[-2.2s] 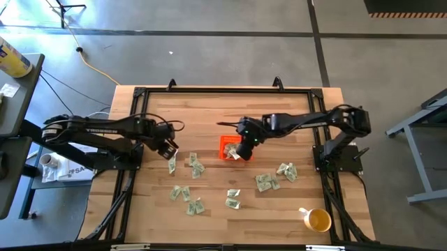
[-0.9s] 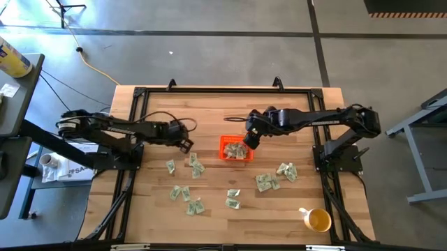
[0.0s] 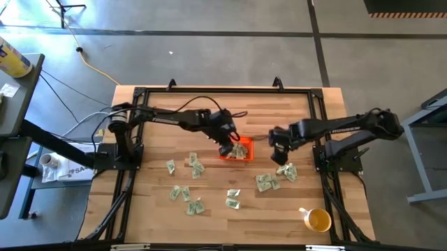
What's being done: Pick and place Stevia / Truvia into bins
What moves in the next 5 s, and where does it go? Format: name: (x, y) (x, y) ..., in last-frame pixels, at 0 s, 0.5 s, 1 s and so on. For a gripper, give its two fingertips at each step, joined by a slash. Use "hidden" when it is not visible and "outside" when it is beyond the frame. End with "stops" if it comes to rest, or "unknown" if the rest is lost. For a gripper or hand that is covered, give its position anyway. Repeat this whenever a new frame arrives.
green sweetener packet: (170, 167) (170, 167) (170, 167) (170, 167) (170, 167) (170, 167) (170, 167) (170, 167) hidden hidden (234, 149)
green sweetener packet: (282, 169) hidden hidden hidden hidden hidden (240, 153) stops
robot's left gripper: (233, 144)/(233, 145) (209, 130)/(212, 141) (195, 126)/(199, 136) (193, 128)/(196, 135) (184, 129)/(188, 136) (172, 145)/(176, 151) (162, 162)/(171, 166) (164, 169)/(175, 171) (169, 160)/(171, 160) (212, 135)/(212, 136) (230, 145)/(231, 147)
robot's right gripper: (278, 153)/(285, 142) (284, 174)/(285, 160) (283, 175)/(281, 161) (279, 168)/(280, 164) (250, 147)/(250, 147) (239, 149)/(242, 140) (251, 144)/(259, 130) (253, 140)/(260, 127) (253, 135)/(260, 122) (267, 120)/(278, 108) (270, 125)/(282, 113)

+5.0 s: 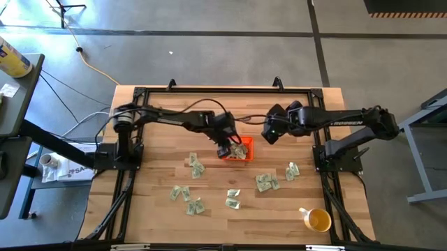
green sweetener packet: (193, 159) (193, 159) (193, 159) (192, 158) (191, 158) hidden (233, 149) stops
robot's left gripper: (230, 145)/(231, 147) (200, 138)/(203, 146) (188, 150)/(195, 155) (186, 154)/(191, 157) (190, 144)/(190, 144) (220, 122)/(220, 122) (228, 142)/(230, 144) (221, 131)/(226, 140) (211, 130)/(215, 137) stops
robot's right gripper: (270, 125)/(282, 113) (268, 123)/(279, 112) (264, 124)/(276, 115) (262, 127)/(273, 116) (263, 123)/(274, 113) (271, 119)/(284, 110) (285, 151)/(294, 141) (286, 169)/(299, 162) (285, 170)/(298, 166) (285, 171)/(294, 168) (282, 167)/(282, 167)

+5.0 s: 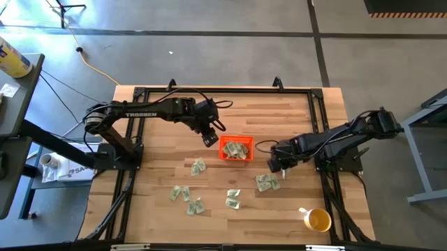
green sweetener packet: (284, 172) (274, 173) (274, 181) stops
green sweetener packet: (286, 167) (279, 167) (278, 168) (277, 166) (270, 153) (270, 153) (270, 153) (270, 153) (270, 153) hidden hidden
robot's left gripper: (211, 130)/(214, 136) (208, 131)/(212, 137) (207, 130)/(211, 136) (207, 128)/(211, 134) (206, 129)/(210, 135) (199, 128)/(203, 134) (194, 122)/(198, 128) (182, 125)/(187, 130) (179, 130)/(184, 135) stops
robot's right gripper: (282, 167)/(282, 167) (272, 159)/(281, 156) (271, 161)/(281, 157) (275, 160)/(279, 158) (267, 140)/(267, 140) (246, 131)/(247, 130) (241, 142)/(244, 139) (252, 144)/(259, 136) (269, 152)/(277, 145) (266, 153)/(274, 146) (270, 153)/(273, 150)

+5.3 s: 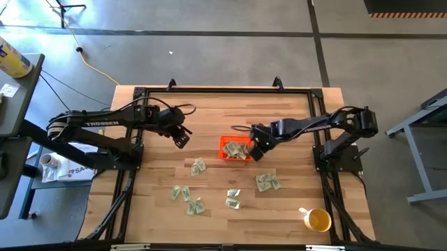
green sweetener packet: (200, 165) (200, 165) (200, 165) (200, 165) (200, 165) (201, 167) (204, 168) (217, 158) (230, 149) (235, 145) (235, 145)
robot's left gripper: (181, 130)/(186, 135) (175, 130)/(180, 136) (180, 142)/(183, 147) (196, 153)/(195, 160) (203, 156)/(201, 163) (201, 165)/(198, 172) (201, 166)/(199, 170) (204, 158)/(203, 159) (223, 140)/(223, 140) (230, 139)/(230, 144) (194, 142)/(197, 149)
robot's right gripper: (260, 148)/(261, 148) (240, 144)/(240, 143) (233, 149)/(239, 145) (237, 166)/(241, 156) (241, 164)/(243, 153) (245, 164)/(247, 153) (246, 163)/(248, 152) (246, 162)/(248, 151) (259, 145)/(266, 135) (264, 141)/(273, 133) (252, 137)/(261, 128)

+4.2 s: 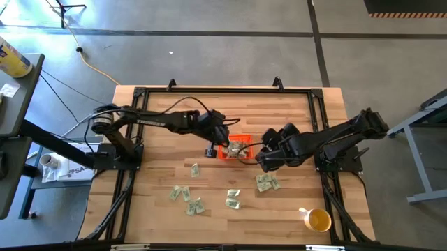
green sweetener packet: (195, 170) hidden hidden hidden (195, 170) (194, 170) hidden hidden (240, 149) stops
robot's left gripper: (229, 142)/(229, 142) (217, 136)/(217, 144) (191, 149)/(194, 155) (189, 163)/(195, 168) (189, 164)/(199, 167) (190, 166)/(199, 169) (194, 164)/(195, 165) (217, 144)/(218, 144) (230, 139)/(233, 144) (212, 141)/(217, 151) (197, 152)/(203, 159)
robot's right gripper: (264, 143)/(273, 134) (260, 140)/(269, 131) (253, 135)/(262, 129) (253, 138)/(263, 134) (260, 135)/(267, 127) (261, 124)/(266, 114) (267, 121)/(273, 112) (276, 126)/(284, 117) (284, 137)/(292, 128) (274, 156)/(278, 146) (276, 178)/(278, 168)

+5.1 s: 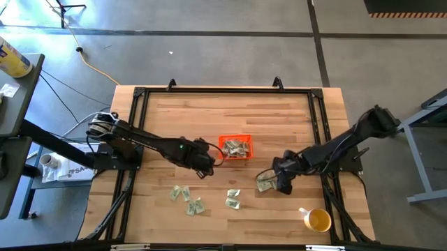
green sweetener packet: (274, 181) hidden hidden hidden (235, 148) stops
green sweetener packet: (275, 183) hidden hidden hidden (235, 150) stops
green sweetener packet: (175, 192) (175, 192) (175, 192) (175, 192) (175, 192) hidden hidden hidden (235, 148) stops
robot's left gripper: (195, 153)/(201, 159) (195, 152)/(201, 159) (195, 151)/(201, 158) (181, 156)/(188, 162) (165, 176)/(171, 180) (169, 191)/(176, 195) (169, 185)/(173, 187) (203, 146)/(203, 146) (231, 146)/(233, 149) (197, 140)/(204, 148) (180, 155)/(187, 160)
robot's right gripper: (277, 181)/(279, 171) (273, 182)/(278, 173) (276, 169)/(278, 165) (255, 146)/(256, 146) (240, 153)/(242, 148) (244, 143)/(250, 130) (250, 139)/(256, 126) (265, 127)/(273, 114) (274, 144)/(281, 132) (268, 173)/(267, 159) (268, 180)/(263, 167)

